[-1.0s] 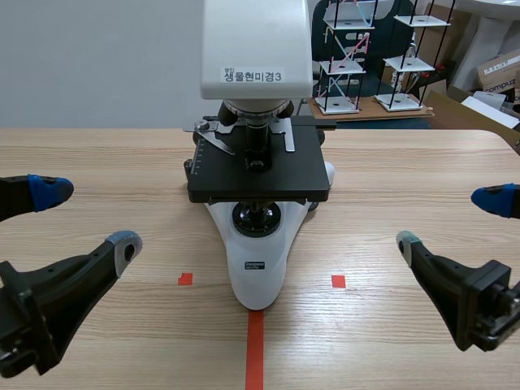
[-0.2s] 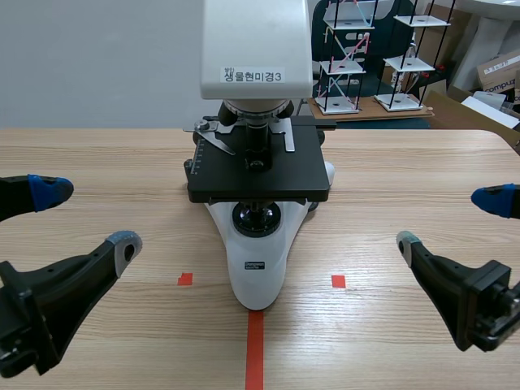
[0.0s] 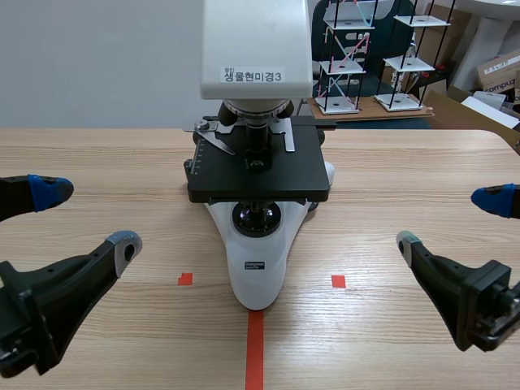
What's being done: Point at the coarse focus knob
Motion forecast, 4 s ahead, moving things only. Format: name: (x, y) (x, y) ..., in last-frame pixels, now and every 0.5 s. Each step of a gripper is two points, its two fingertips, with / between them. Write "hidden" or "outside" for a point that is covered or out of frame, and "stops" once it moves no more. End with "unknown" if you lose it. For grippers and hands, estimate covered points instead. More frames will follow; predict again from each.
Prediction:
robot's right gripper: (410, 243)/(482, 199) (449, 207)/(449, 206) (451, 111)/(451, 111) outside (379, 55)/(380, 55) (332, 78)/(332, 78) stops

